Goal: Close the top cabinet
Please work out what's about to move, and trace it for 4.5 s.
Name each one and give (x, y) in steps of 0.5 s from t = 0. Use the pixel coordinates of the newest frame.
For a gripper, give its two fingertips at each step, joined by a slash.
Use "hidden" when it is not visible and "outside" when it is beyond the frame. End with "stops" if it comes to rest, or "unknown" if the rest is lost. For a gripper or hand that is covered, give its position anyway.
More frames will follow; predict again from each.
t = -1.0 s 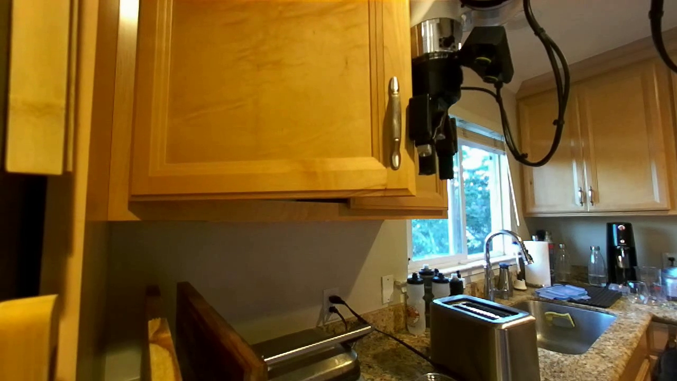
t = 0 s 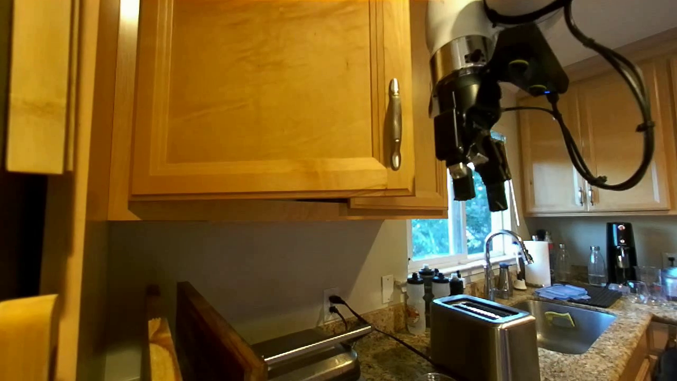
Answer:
wooden cabinet door with metal handle: (273, 97) (272, 97) (271, 97) (265, 98) (259, 98) (253, 99) (248, 100) (244, 101) stops
gripper: (497, 212)/(466, 202) (502, 211)/(487, 201) (416, 203)/(397, 194) (376, 198)/(350, 190) (345, 187)/(319, 180) (323, 166)/(297, 164) (311, 164)/(283, 167) (305, 174)/(278, 178) (304, 187)/(273, 182) (322, 205)/(288, 187)

